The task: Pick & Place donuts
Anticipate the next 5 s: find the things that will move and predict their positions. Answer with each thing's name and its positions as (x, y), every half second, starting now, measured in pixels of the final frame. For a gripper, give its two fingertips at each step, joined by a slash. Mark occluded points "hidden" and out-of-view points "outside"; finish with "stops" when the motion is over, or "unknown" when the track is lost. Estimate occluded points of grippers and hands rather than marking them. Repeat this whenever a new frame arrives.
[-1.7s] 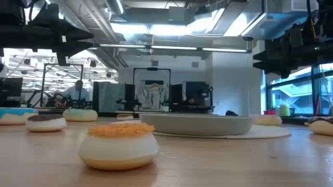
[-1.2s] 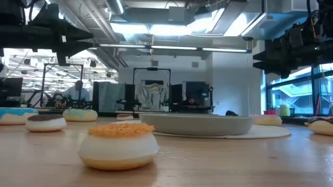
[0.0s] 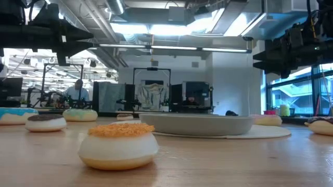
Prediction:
pink frosted donut: (266, 120) (266, 120) (266, 120) (266, 120) (266, 120) (266, 120) (266, 120) (266, 120) (266, 121) (227, 87) (194, 84)
robot's right gripper: (252, 59)/(253, 66) (252, 59)/(253, 66) (252, 59)/(253, 66) (252, 55)/(253, 68) (252, 56)/(255, 69) (254, 40)/(258, 54) (257, 80)/(270, 85) (264, 114)/(276, 114) (265, 123)/(274, 122) (223, 86)/(226, 87) (185, 92)/(188, 94)

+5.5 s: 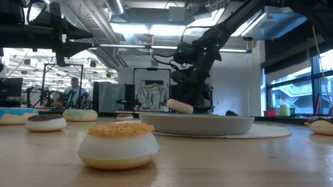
pink frosted donut: (180, 106) (183, 109) (184, 109) (184, 109) (184, 111) (183, 112) stops
robot's left gripper: (92, 45)/(93, 36) (92, 45)/(93, 36) (92, 45)/(93, 36) (92, 45)/(93, 36) (92, 45)/(93, 36) (92, 45)/(93, 36) (94, 48)/(96, 40) (111, 74)/(115, 71) (120, 107)/(125, 106) (119, 119)/(124, 118) (122, 119)/(124, 118)
robot's right gripper: (180, 109)/(183, 111) (184, 112)/(186, 112) (184, 112)/(186, 112) (185, 112)/(188, 112) (184, 112)/(191, 112) (185, 100)/(192, 102) (196, 76)/(201, 77) (198, 58)/(204, 62) stops

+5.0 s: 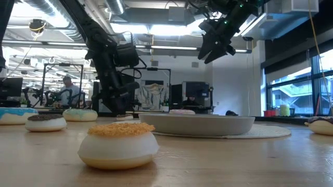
small brown-topped donut: (125, 117) (144, 89) (166, 71) (172, 117) (172, 119) hidden hidden hidden hidden hidden hidden
robot's left gripper: (122, 119)/(124, 118) (145, 89)/(145, 88) (168, 76)/(168, 74) (171, 119)/(172, 119) (172, 121)/(173, 120) (168, 122)/(174, 119) (163, 124)/(169, 121) (162, 125)/(170, 119) (168, 99)/(177, 92) (178, 83)/(187, 73) (178, 82)/(187, 71)
robot's right gripper: (199, 59)/(205, 63) (195, 52)/(201, 58) (215, 56)/(219, 60) (239, 47)/(242, 52) (310, 18)/(300, 34) (328, 10)/(317, 30) outside outside outside outside outside

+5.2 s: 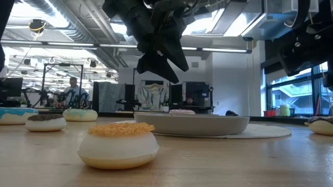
purple frosted donut: hidden hidden (212, 82) (209, 106) (204, 114) stops
robot's left gripper: (178, 82)/(186, 71) (160, 83)/(167, 74) (119, 77)/(127, 73) (106, 42)/(116, 34) (106, 44)/(116, 35) (106, 44)/(116, 35) (107, 43)/(117, 34) (113, 43)/(123, 34) (132, 48)/(143, 40) (153, 51)/(165, 41) (158, 25)/(162, 11)
robot's right gripper: outside outside (217, 78)/(218, 82) (208, 110)/(209, 112) (204, 117)/(206, 118) (206, 117)/(209, 120) (207, 116)/(212, 121) (202, 115)/(207, 120) (203, 115)/(209, 121) stops

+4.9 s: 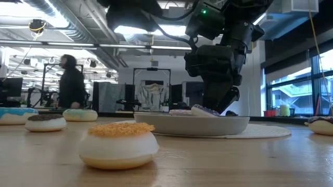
purple frosted donut: (205, 114) (205, 114) (205, 114) (205, 114) (204, 114) (204, 115) (205, 120) stops
robot's left gripper: (157, 30)/(162, 16) outside (129, 42)/(128, 28) (168, 67)/(172, 57) (192, 88)/(199, 82) (186, 108)/(196, 103) (186, 106)/(197, 101) (149, 76)/(154, 68) (117, 52)/(125, 41) (81, 83)/(92, 83) (69, 107)/(79, 110)
robot's right gripper: (205, 115)/(210, 121) (205, 115)/(210, 121) (204, 115)/(211, 121) (204, 115)/(211, 121) (204, 115)/(211, 121) (203, 114)/(210, 121) (202, 107)/(209, 115) (212, 58)/(216, 68) (216, 40)/(219, 50) (211, 51)/(216, 59) (210, 54)/(215, 61)

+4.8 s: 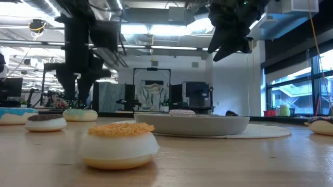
green frosted donut: (80, 115) (83, 114) (81, 115) (90, 108) (136, 83) (175, 87) (179, 103) (181, 112) (183, 112) (185, 115) (185, 115)
robot's left gripper: (73, 100)/(84, 102) (76, 110)/(85, 113) (73, 117)/(81, 119) (76, 117)/(80, 118) (138, 80)/(140, 78) (175, 95)/(178, 95) (175, 115)/(178, 115) (178, 115)/(180, 115) (177, 115)/(182, 116) (176, 109)/(184, 109) (174, 82)/(180, 81)
robot's right gripper: (210, 53)/(215, 61) (210, 54)/(215, 61) (210, 54)/(215, 61) (210, 54)/(215, 61) (222, 55)/(228, 62) (238, 54)/(245, 60) (244, 56)/(251, 62) (244, 56)/(251, 62) (244, 56)/(251, 62) (244, 56)/(251, 62) (303, 62)/(314, 67)

